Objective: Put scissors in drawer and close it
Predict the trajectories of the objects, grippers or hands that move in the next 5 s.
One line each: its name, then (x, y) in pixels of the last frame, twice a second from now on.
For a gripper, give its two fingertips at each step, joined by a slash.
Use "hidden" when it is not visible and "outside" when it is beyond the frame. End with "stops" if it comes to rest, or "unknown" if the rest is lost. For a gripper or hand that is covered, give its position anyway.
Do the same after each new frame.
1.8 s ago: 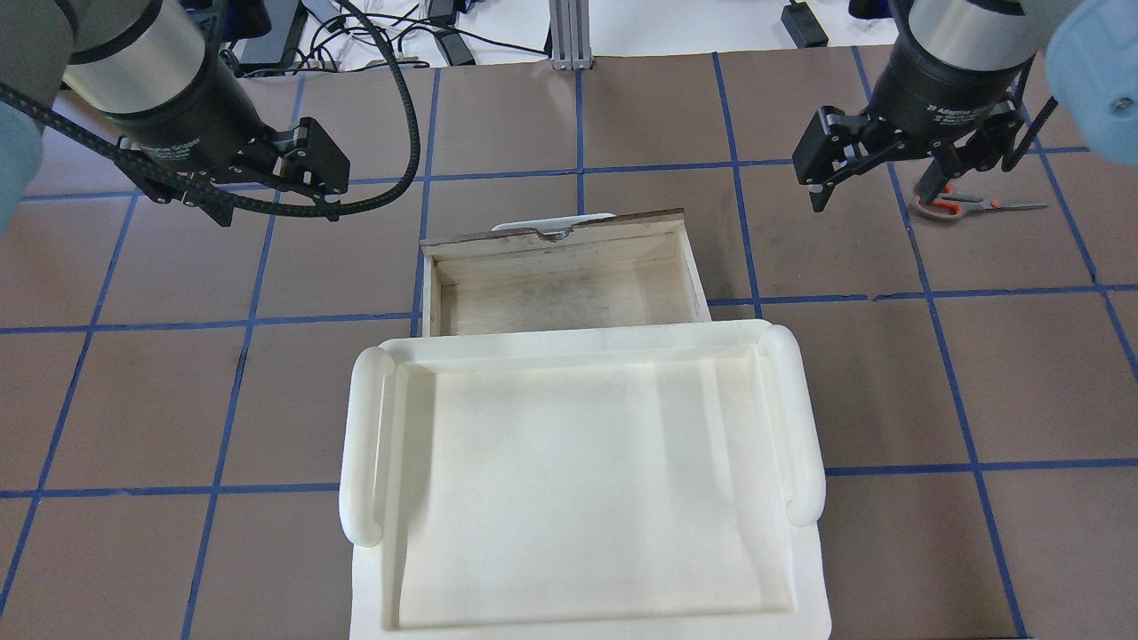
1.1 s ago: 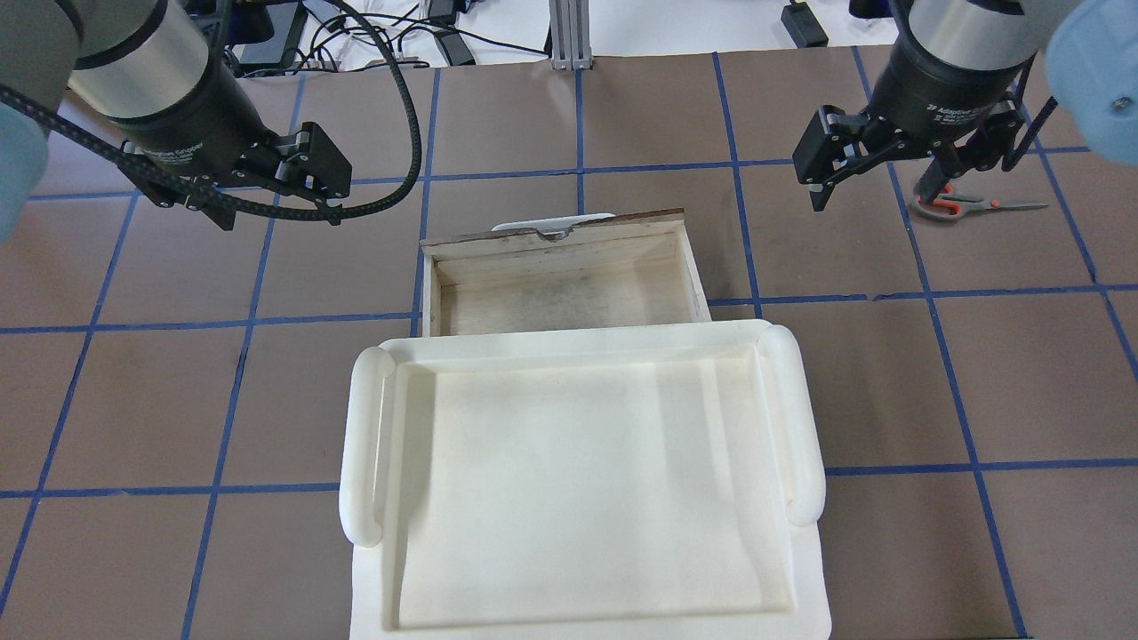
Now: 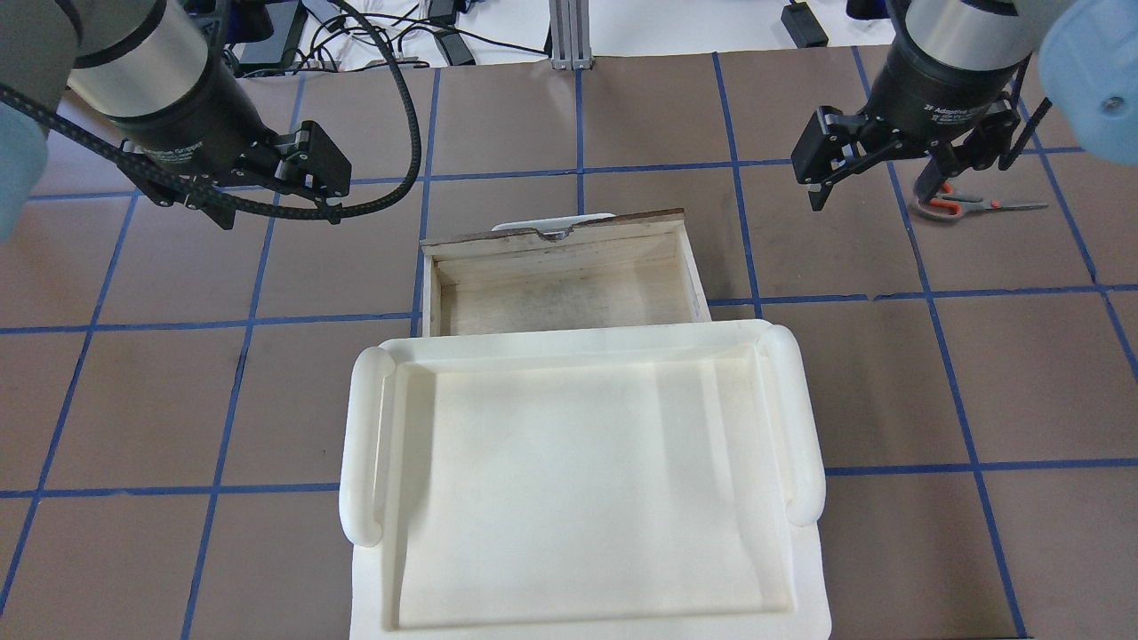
right gripper: (816, 210)/(923, 203) (832, 209)/(931, 194) (847, 208)/(938, 186) (870, 206)/(946, 175) (911, 199)/(955, 162) (938, 198)/(967, 161) (972, 208)/(992, 170) (1006, 221)/(1022, 182) (1009, 233)/(1025, 191) (1001, 234)/(1017, 193) (996, 237)/(1009, 196)

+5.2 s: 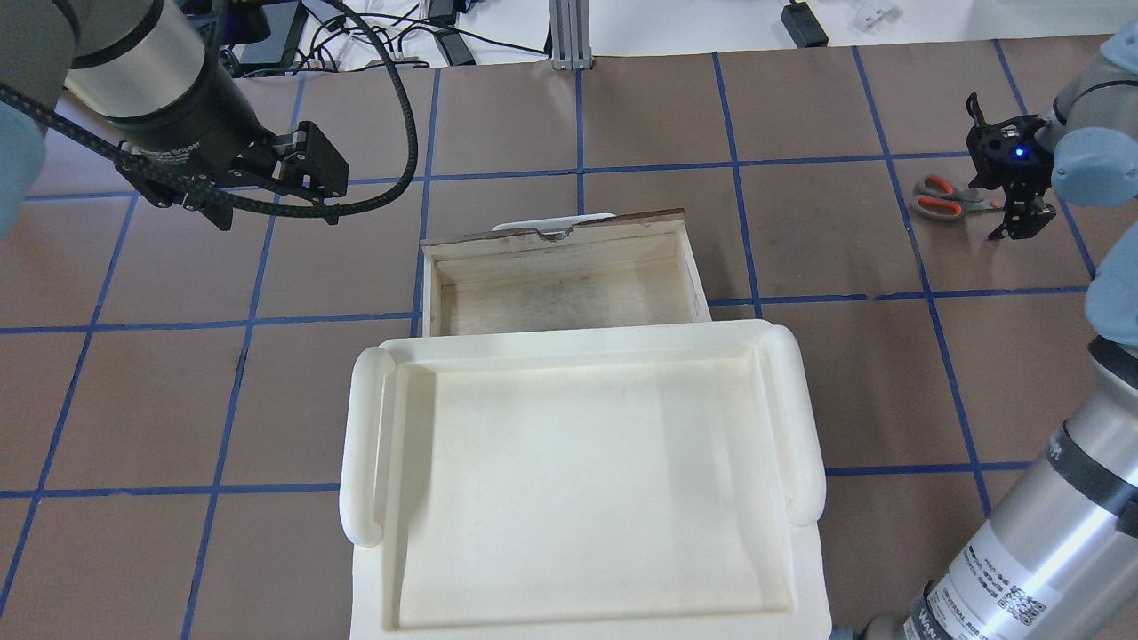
orange and grey scissors: (971, 201) (971, 206) (970, 202) (976, 178) (949, 160) (815, 156) (690, 190) (601, 226) (572, 262) (567, 295) (564, 313)
right gripper: (994, 238)/(1006, 197) (987, 224)/(997, 202) (993, 210)/(996, 194) (998, 185)/(999, 171) (972, 167)/(974, 153) (842, 166)/(841, 149) (717, 203)/(714, 183) (627, 240)/(624, 219) (595, 275)/(591, 255) (581, 306)/(578, 287) (570, 320)/(569, 295)

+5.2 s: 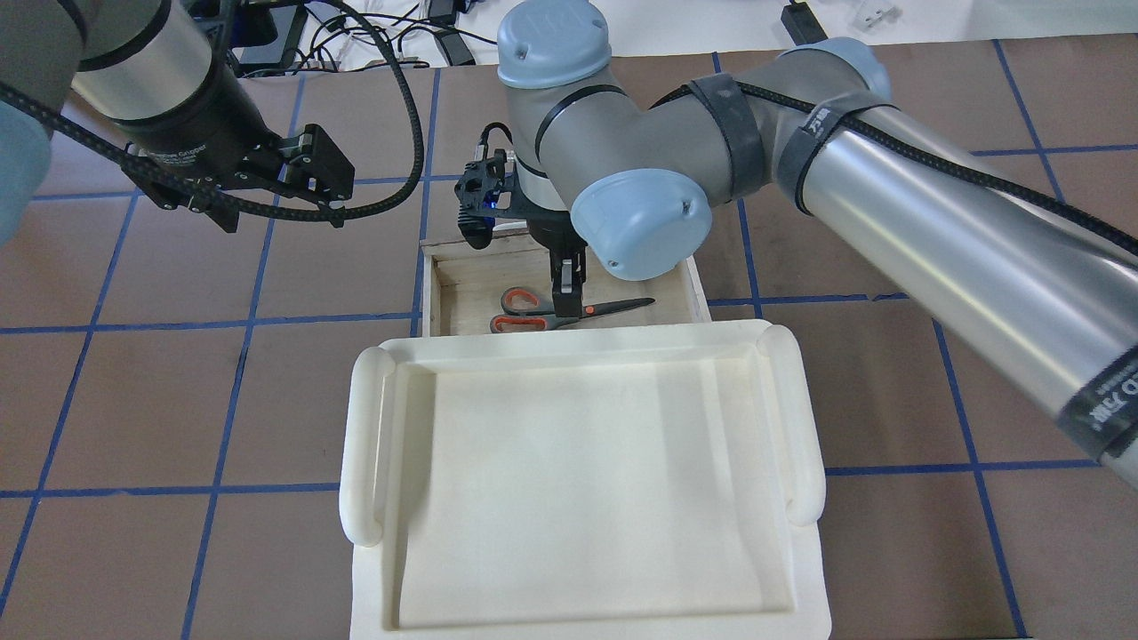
left gripper: (233, 231)/(340, 226) (233, 231)/(339, 226) (232, 231)/(337, 226) (235, 232)/(339, 226) (254, 236)/(354, 230) (310, 241)/(406, 233) (428, 244)/(515, 229) (501, 253)/(583, 240) (525, 261)/(605, 248) (534, 253)/(614, 239) (527, 213)/(605, 202)
right gripper: (567, 316)/(567, 284) (603, 238)/(643, 196) (671, 184)/(754, 152) (721, 161)/(812, 142) (746, 163)/(839, 145) (776, 164)/(873, 151) (793, 171)/(892, 165) (794, 182)/(895, 178) (796, 190)/(899, 188) (797, 197)/(903, 197) (799, 201)/(906, 199)

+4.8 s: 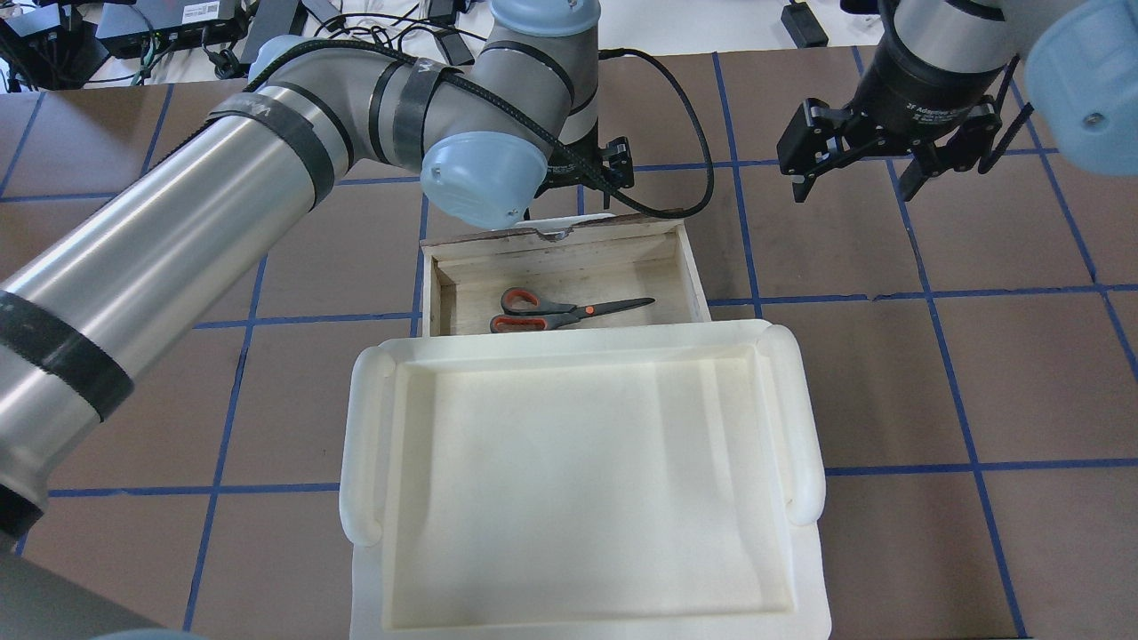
orange and grey scissors: (564, 311) (564, 311) (564, 311) (564, 311) (564, 311) (564, 312) (564, 317) (567, 323) (570, 338) hidden hidden
wooden drawer with white handle: (562, 288) (562, 288) (562, 288) (562, 288) (562, 288) (562, 289) (562, 294) (565, 300) (567, 315) (569, 337) (572, 391)
left gripper: (528, 219)/(608, 208) (525, 204)/(602, 193) (519, 207)/(591, 196) (516, 219)/(586, 209) (517, 226)/(586, 217) (519, 228)/(590, 219) (518, 231)/(594, 223) (517, 237)/(599, 229) (512, 245)/(596, 236) (519, 259)/(599, 252) (522, 315)/(606, 309)
right gripper: (798, 201)/(905, 199) (800, 201)/(907, 199) (802, 208)/(908, 206) (802, 212)/(909, 211) (802, 214)/(909, 213) (802, 215)/(907, 213) (801, 223)/(906, 221) (800, 229)/(905, 227) (802, 231)/(908, 228) (814, 236)/(919, 229) (807, 227)/(908, 221)

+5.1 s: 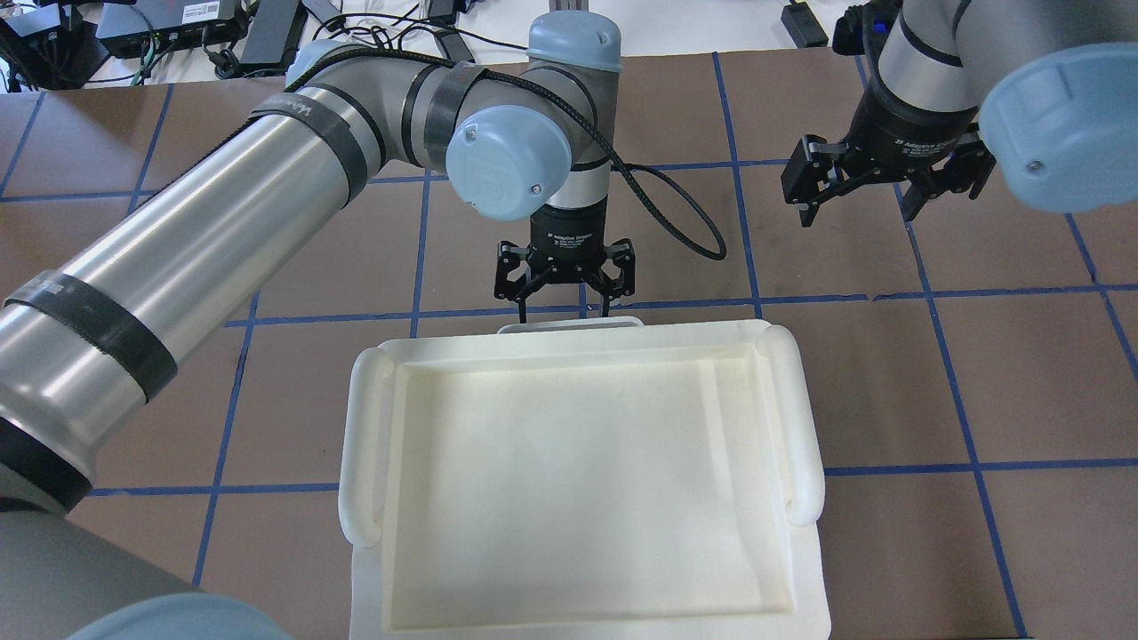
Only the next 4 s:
left gripper: (523, 322)/(606, 316) (517, 318)/(602, 312) (504, 285)/(589, 279) (466, 238)/(559, 230) (413, 190)/(517, 181) (384, 201)/(492, 192) (280, 211)/(387, 206) (235, 191)/(344, 187) (231, 169)/(341, 165)
right gripper: (805, 226)/(907, 220) (804, 221)/(905, 216) (805, 223)/(906, 218) (806, 223)/(908, 218) (807, 221)/(909, 216) (809, 213)/(911, 208) (812, 201)/(919, 196) stops

